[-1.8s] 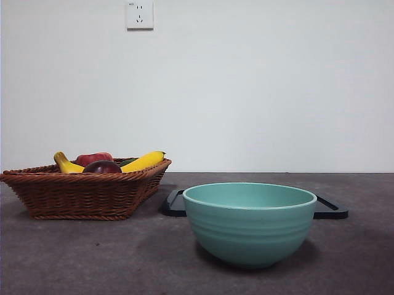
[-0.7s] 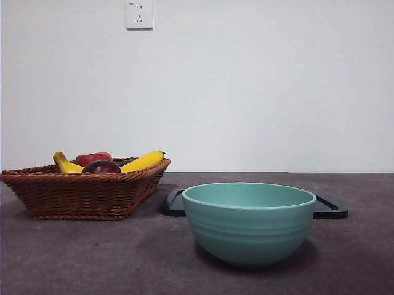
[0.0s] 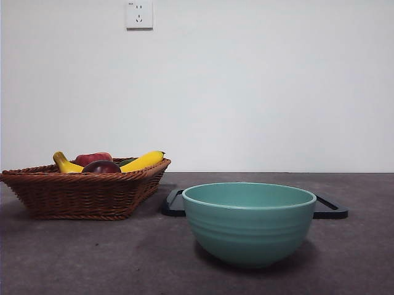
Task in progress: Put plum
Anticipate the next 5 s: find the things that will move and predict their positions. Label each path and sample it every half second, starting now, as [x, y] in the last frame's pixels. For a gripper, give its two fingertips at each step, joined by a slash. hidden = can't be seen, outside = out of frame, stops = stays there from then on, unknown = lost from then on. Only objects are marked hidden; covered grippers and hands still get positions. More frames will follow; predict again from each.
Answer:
dark red plum: [102, 180] [102, 180] [102, 180] [102, 180] [102, 180] [102, 180] [102, 180] [102, 180] [102, 180] [125, 110] [189, 107]
left gripper: outside [4, 22]/[10, 16] outside outside outside [50, 96]/[102, 81] [69, 150]/[118, 143] [80, 183]/[125, 178] [88, 186]/[121, 183] [112, 116]/[144, 114] [173, 117]/[213, 111]
right gripper: outside [381, 21]/[387, 26] [369, 6]/[392, 37] outside outside outside outside [392, 40]/[393, 86] stops

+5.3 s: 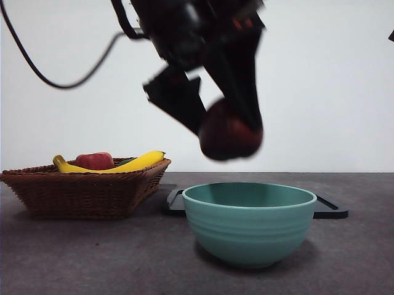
dark red plum: [231, 130] [247, 196] [247, 208] [247, 214] [247, 214] [247, 214] [247, 214] [247, 214] [247, 214] [242, 199] [233, 157]
teal bowl: [249, 224] [249, 224] [249, 224] [249, 224] [249, 224] [249, 224] [249, 224] [249, 224] [249, 224] [244, 207] [232, 163]
left gripper: [212, 141]/[257, 132] [227, 207]/[275, 209] [230, 213]/[275, 216] [223, 158]/[265, 152] [160, 64]/[198, 42] [78, 38]/[111, 3] [63, 75]/[90, 7] stops
right gripper: [390, 40]/[393, 86] [390, 40]/[393, 86] [390, 40]/[393, 86] [390, 40]/[393, 86] [390, 40]/[393, 86] [390, 40]/[393, 86] [388, 41]/[393, 87] [315, 85]/[360, 122] [271, 191]/[305, 197] [275, 192]/[284, 193] [264, 153]/[270, 155]

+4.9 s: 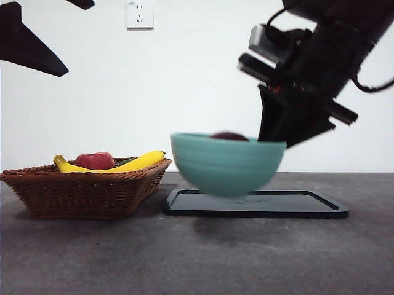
dark red plum: [228, 156] [243, 160] [241, 176] [240, 181] stops
teal bowl: [228, 163] [243, 164] [241, 180] [240, 186] stops
left gripper: [65, 74]/[91, 7] [64, 74]/[90, 7] [64, 75]/[90, 7] [63, 75]/[90, 7] [64, 74]/[90, 7] [65, 74]/[91, 7] [65, 74]/[91, 7] [110, 52]/[131, 10] [177, 81]/[207, 53] [214, 129]/[248, 115] [224, 167]/[257, 163]
right gripper: [261, 152]/[268, 153] [270, 157]/[275, 159] [263, 155]/[279, 159] [296, 61]/[317, 69] [357, 13]/[377, 34] [378, 18]/[393, 41] stops

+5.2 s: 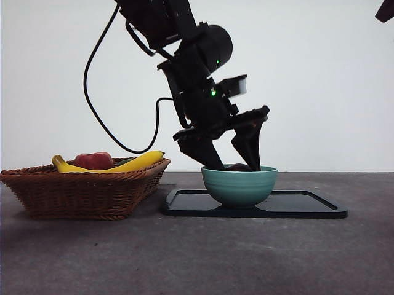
dark red plum: [240, 181] [240, 181] [241, 181] [244, 163] [217, 73] [113, 1] [85, 50] [98, 165] [98, 179] stops
left gripper: [226, 176]/[258, 175] [228, 179]/[257, 177] [229, 178]/[256, 177] [232, 159]/[258, 157] [205, 73]/[233, 68] outside [70, 50]/[102, 44] [88, 158]/[115, 157] [91, 176]/[116, 178] [87, 159]/[117, 159] [77, 105]/[107, 86]

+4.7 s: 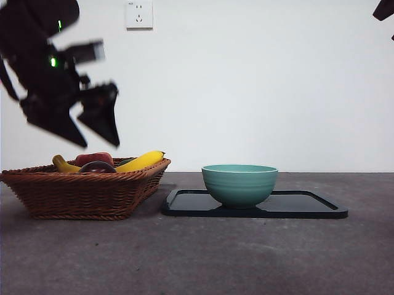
teal bowl: [240, 186] [240, 186] [240, 186] [240, 186] [240, 186] [239, 185] [239, 178] [247, 111] [254, 151] [256, 197] [254, 225]
left gripper: [85, 146]/[118, 146] [72, 78]/[101, 48] [61, 54]/[87, 6] [59, 56]/[84, 4] stops
right gripper: [376, 18]/[393, 41] [374, 16]/[392, 39] [373, 15]/[392, 38] [336, 45]/[362, 67] [291, 105]/[319, 120] [264, 161]/[284, 167] [266, 174]/[270, 176] [275, 106]/[280, 108] [284, 138]/[291, 140] [288, 178]/[297, 180] [278, 198]/[300, 200]

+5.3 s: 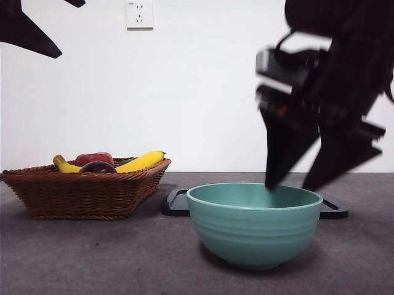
left gripper: [58, 56]/[83, 5] [58, 56]/[83, 5] [58, 56]/[83, 5] [63, 44]/[74, 20] [67, 36]/[71, 29] outside outside outside outside outside outside
right gripper: [269, 187]/[306, 191] [296, 64]/[330, 85] [323, 5]/[352, 43] [332, 13]/[348, 35] [332, 19]/[338, 25] stops

